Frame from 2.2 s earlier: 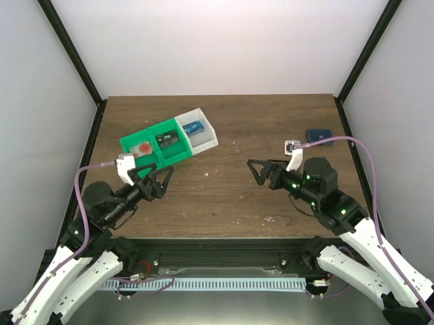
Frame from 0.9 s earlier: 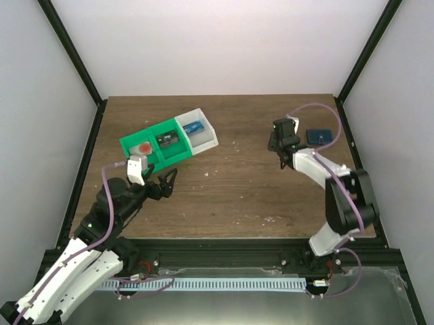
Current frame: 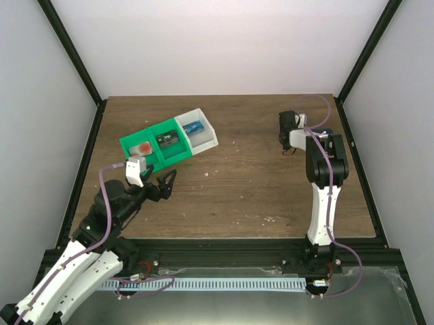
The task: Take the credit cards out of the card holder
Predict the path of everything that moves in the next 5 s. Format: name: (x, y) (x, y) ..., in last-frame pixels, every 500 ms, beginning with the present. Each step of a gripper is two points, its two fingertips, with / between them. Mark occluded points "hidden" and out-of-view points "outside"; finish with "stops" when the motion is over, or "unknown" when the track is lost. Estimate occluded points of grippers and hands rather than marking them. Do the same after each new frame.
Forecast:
dark blue card holder: (319, 137) (319, 137) (321, 137) (319, 137) (300, 139) (264, 153) (235, 178) (223, 193) (219, 200) stops
robot's left gripper: (155, 165)/(175, 170) (155, 165)/(175, 170) (155, 165)/(175, 170) (154, 165)/(175, 171) (155, 165)/(175, 170) (155, 165)/(176, 170) (150, 166)/(172, 168) (140, 165)/(163, 165) (155, 168)/(173, 168) (184, 187)/(193, 187) (189, 199)/(197, 198)
robot's right gripper: (305, 139)/(312, 138) (309, 137)/(315, 136) (311, 138)/(315, 138) (313, 138)/(313, 138) (289, 142)/(290, 142) (256, 153)/(256, 153) (226, 186)/(226, 186) (217, 211)/(218, 210) (214, 211)/(221, 205) (231, 196)/(240, 196) (227, 204)/(234, 205)

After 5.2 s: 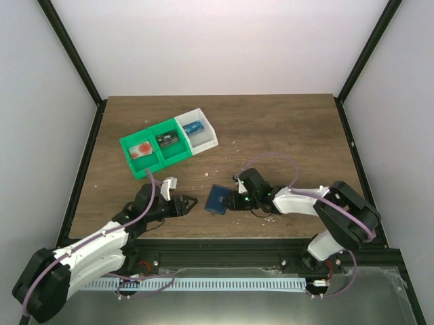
dark blue card holder: (218, 200) (212, 199) (206, 200) (205, 202) (210, 204) (212, 206) (212, 207) (212, 209) stops
robot's left gripper: (190, 201)/(197, 200) (191, 200)/(197, 198) (188, 198)/(193, 197) (191, 203)/(194, 202) (198, 207)/(200, 206) (208, 215)/(209, 214) (208, 212)/(208, 212) (198, 196)/(199, 195) (205, 203)/(206, 202) stops
robot's right gripper: (223, 203)/(229, 203) (220, 192)/(227, 191) (214, 194)/(221, 192) (215, 206)/(219, 204) (221, 202)/(228, 200) (214, 197)/(221, 196) (210, 202)/(216, 200) (210, 204)/(216, 202) (212, 204)/(216, 202) (213, 202)/(214, 202) (216, 203)/(216, 203)

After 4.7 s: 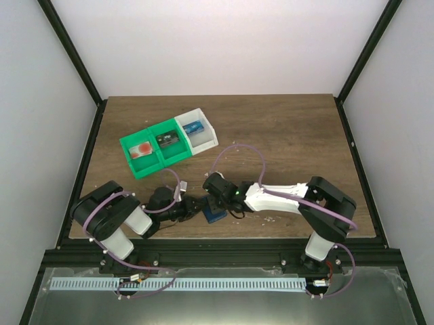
robot's left gripper: (206, 204)/(207, 203) (207, 205)/(208, 204) (208, 202)/(210, 200) (197, 196)/(204, 192) (195, 204)/(201, 200) (195, 206)/(200, 203) (198, 205)/(199, 204) (200, 205)/(200, 205) (199, 203)/(199, 203) (197, 204)/(197, 204) (195, 206)/(198, 205)
robot's right gripper: (213, 202)/(214, 202) (219, 204)/(219, 204) (220, 202)/(220, 202) (215, 198)/(215, 198) (210, 197)/(210, 197) (219, 196)/(219, 196) (233, 203)/(234, 203) (222, 195)/(232, 193) (204, 213)/(218, 209) (201, 217)/(214, 213) (203, 214)/(213, 211)

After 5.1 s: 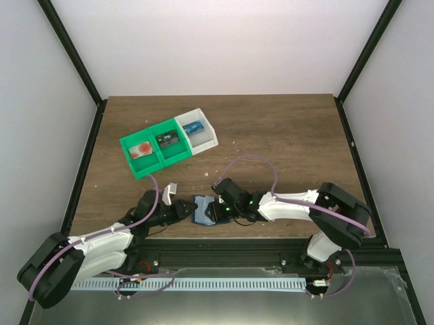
robot's right gripper: (205, 214)/(214, 212) (212, 215)/(217, 214) (211, 210)/(221, 208) (202, 211)/(215, 208) (204, 214)/(215, 211) (207, 217)/(217, 215) (215, 213)/(227, 211) (217, 206)/(227, 205) (206, 214)/(215, 213) (209, 216)/(214, 215) (216, 211)/(219, 210)

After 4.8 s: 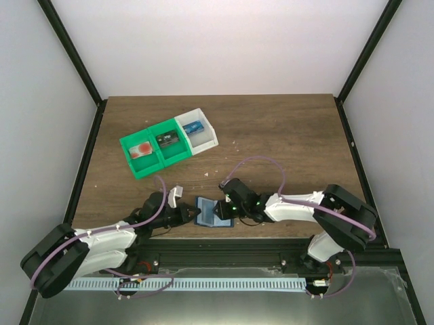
robot's left gripper: (201, 211)/(201, 211) (201, 210)/(201, 210) (202, 209)/(202, 209) (200, 209)/(200, 209) (200, 209)/(200, 209) (200, 209)/(200, 209) (200, 209)/(200, 209) (200, 209)/(200, 209) (197, 209)/(200, 207) (194, 201)/(202, 198) (201, 207)/(207, 205)
robot's right gripper: (214, 210)/(218, 210) (211, 211)/(213, 210) (210, 210)/(213, 209) (205, 213)/(216, 210) (201, 215)/(213, 212) (201, 216)/(213, 213) (205, 215)/(216, 212) (214, 212)/(226, 210) (219, 208)/(228, 207) (219, 209)/(224, 208) (222, 212)/(226, 211)

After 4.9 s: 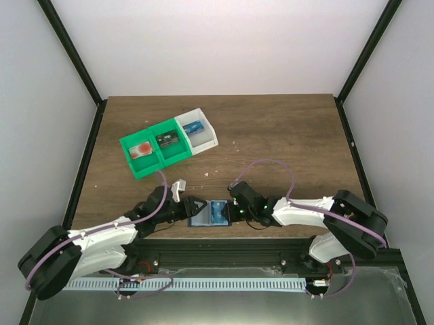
blue credit card: (218, 213) (217, 212) (215, 212) (213, 211) (210, 211) (198, 204) (194, 196) (196, 192) (198, 192) (199, 195) (202, 203)
robot's left gripper: (200, 206)/(207, 203) (204, 208)/(208, 206) (207, 208)/(210, 207) (209, 208)/(209, 208) (204, 208)/(204, 208) (193, 203)/(193, 203) (188, 196)/(188, 196) (189, 193)/(189, 193) (190, 192)/(190, 192) (191, 194)/(191, 194) (193, 199)/(194, 198)
robot's right gripper: (222, 212)/(227, 212) (221, 212)/(224, 212) (220, 212)/(222, 212) (220, 211)/(222, 211) (219, 211)/(222, 211) (219, 212)/(222, 212) (209, 210)/(216, 210) (202, 206)/(205, 208) (201, 206)/(204, 206) (204, 203)/(206, 204) (210, 203)/(210, 203)

